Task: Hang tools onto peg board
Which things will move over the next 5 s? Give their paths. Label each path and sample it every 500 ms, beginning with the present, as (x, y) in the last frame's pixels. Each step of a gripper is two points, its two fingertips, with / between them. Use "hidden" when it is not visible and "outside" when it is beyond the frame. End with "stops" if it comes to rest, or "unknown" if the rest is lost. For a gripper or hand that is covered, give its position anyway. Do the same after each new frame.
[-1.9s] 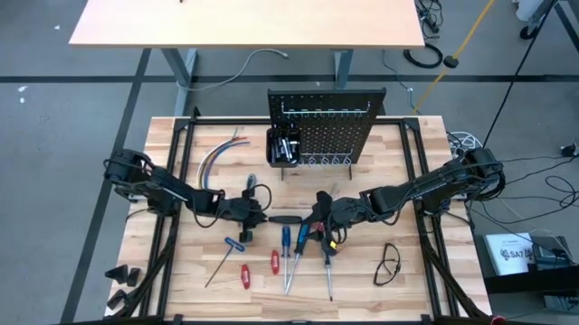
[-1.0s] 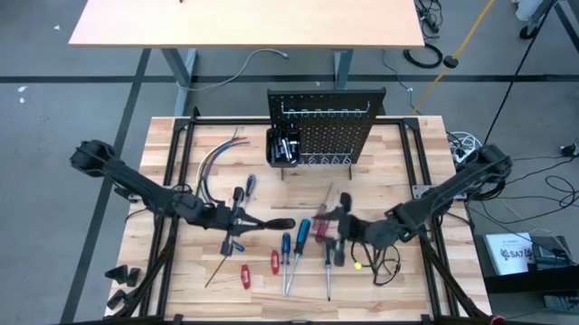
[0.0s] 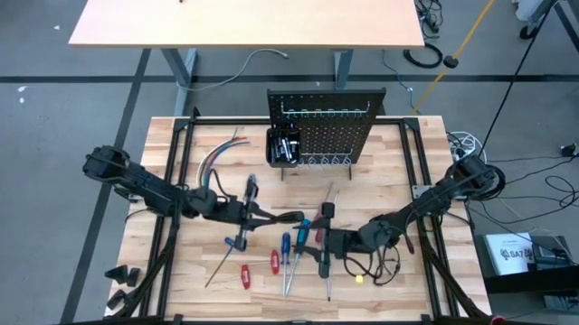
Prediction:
black-handled screwdriver: (281, 219) (269, 230) (281, 225) (293, 220) (296, 217) (301, 199) (314, 171) (316, 158) (315, 155) stops
robot's left gripper: (277, 219)/(277, 222) (267, 225)/(266, 227) (274, 221)/(274, 223) (286, 219)/(286, 221) (288, 217)/(287, 220) (281, 197)/(281, 208) (257, 184)/(258, 196) stops
robot's right gripper: (291, 242)/(293, 226) (303, 235)/(301, 217) (291, 227)/(290, 211) (292, 227)/(290, 210) (292, 222)/(291, 212) (296, 195)/(298, 186) (308, 166)/(312, 159) (310, 151)/(314, 145) stops

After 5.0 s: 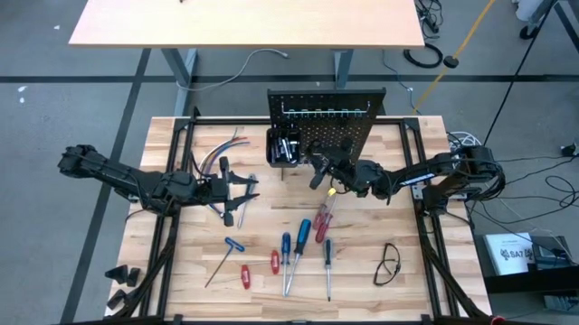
black-handled screwdriver: (313, 153) (305, 152) (301, 153) stops
robot's left gripper: (259, 181)/(260, 193) (259, 181)/(260, 193) (259, 182)/(260, 194) (259, 182)/(260, 194) (259, 182)/(260, 194) (259, 183)/(260, 194) (258, 185)/(259, 197) (262, 201)/(261, 213) (275, 225)/(273, 236) (283, 220)/(281, 231) (284, 226)/(280, 238)
robot's right gripper: (305, 149)/(310, 144) (295, 151)/(300, 146) (293, 153)/(298, 148) (292, 157)/(301, 146) (290, 161)/(301, 147) (292, 169)/(302, 154) (289, 197)/(294, 180) (293, 225)/(293, 208) (306, 240)/(309, 227) (313, 249)/(322, 241) (310, 251)/(320, 243)

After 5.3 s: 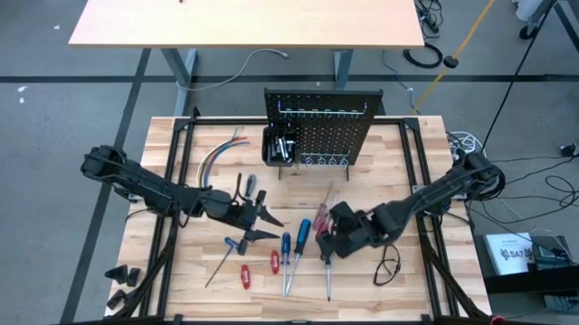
grey and black screwdriver: (247, 199) (247, 199) (247, 199) (247, 199) (247, 199) (246, 199) (257, 206) (271, 215) (272, 233) (267, 252) (266, 247)
robot's left gripper: (283, 226)/(280, 237) (283, 217)/(280, 229) (270, 219)/(266, 230) (252, 199)/(256, 207) (242, 188)/(248, 193) (248, 192)/(254, 197) (250, 196)/(255, 202) (268, 207)/(269, 210) (274, 248)/(271, 254) (271, 253)/(268, 258) (271, 246)/(269, 252)
robot's right gripper: (320, 239)/(333, 231) (317, 255)/(331, 247) (319, 260)/(333, 253) (321, 258)/(335, 249) (322, 261)/(335, 251) (323, 263)/(335, 252) (322, 267)/(334, 255) (308, 280)/(315, 260) (300, 277)/(309, 254) (271, 269)/(275, 243) (262, 261)/(264, 236)

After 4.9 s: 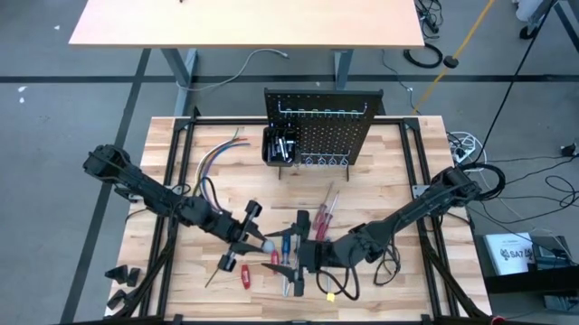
grey and black screwdriver: (266, 247) (267, 246) (295, 220) (324, 194) (330, 163) (324, 153) (321, 150) (314, 153) (313, 156) stops
robot's left gripper: (271, 247)/(268, 252) (271, 246)/(268, 251) (276, 212)/(276, 229) (259, 180)/(262, 197) (259, 165)/(263, 179) (263, 154)/(266, 169) (262, 157)/(264, 172) (262, 157)/(264, 172) (262, 158)/(264, 173) (262, 158)/(264, 172) (261, 164)/(262, 178)
robot's right gripper: (262, 263)/(265, 236) (260, 247)/(261, 236) (273, 229)/(275, 220) (320, 188)/(326, 182) (325, 159)/(329, 154) (319, 144)/(323, 139) (314, 142)/(319, 137) (308, 148)/(312, 143) (309, 150)/(314, 145) (306, 154)/(316, 144) (313, 166)/(322, 152)

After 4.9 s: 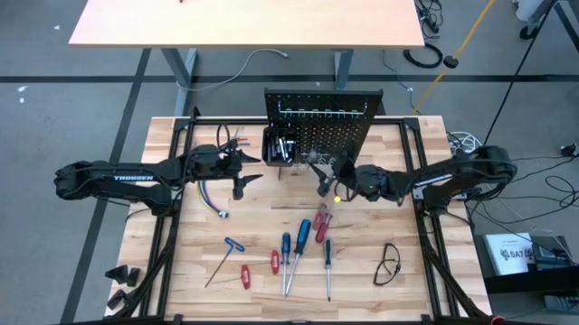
grey and black screwdriver: (328, 267) (328, 267) (328, 267) (332, 266) (338, 264) (343, 262) (329, 219) (334, 173) (328, 161) stops
robot's left gripper: (261, 161)/(263, 176) (265, 198)/(258, 212) (266, 206)/(259, 220) (266, 204)/(260, 218) (267, 201)/(261, 216) (267, 201)/(261, 215) (268, 192)/(263, 207) (267, 179)/(265, 194) (264, 169)/(264, 183) (264, 165)/(264, 179) (263, 164)/(263, 178)
robot's right gripper: (309, 162)/(319, 149) (317, 202)/(320, 192) (316, 239)/(324, 231) (324, 256)/(334, 251) (324, 255)/(335, 250) (335, 252)/(339, 250) (320, 220)/(325, 217) (330, 165)/(335, 163) (333, 155)/(338, 154) (321, 167)/(324, 162) (323, 158)/(326, 154)

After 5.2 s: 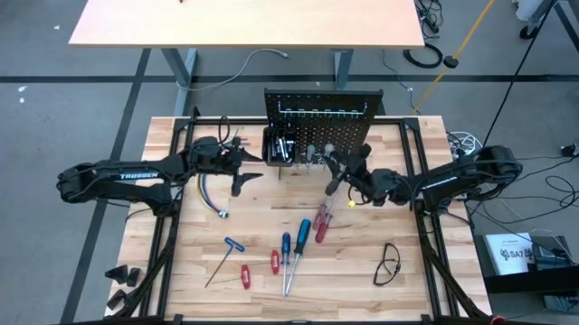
robot's left gripper: (263, 161)/(263, 175) (262, 161)/(263, 175) (262, 162)/(263, 175) (262, 162)/(263, 175) (262, 162)/(263, 175) (262, 163)/(263, 176) (261, 167)/(261, 180) (262, 170)/(262, 183) (265, 173)/(264, 187) (263, 176)/(261, 190) (260, 189)/(257, 204)
robot's right gripper: (323, 155)/(327, 151) (324, 148)/(328, 144) (319, 152)/(322, 148) (318, 150)/(322, 147) (317, 155)/(323, 150) (315, 159)/(323, 152) (323, 161)/(331, 152) (321, 168)/(322, 167) (312, 163)/(312, 163) (319, 157)/(319, 157) (312, 177)/(312, 177)

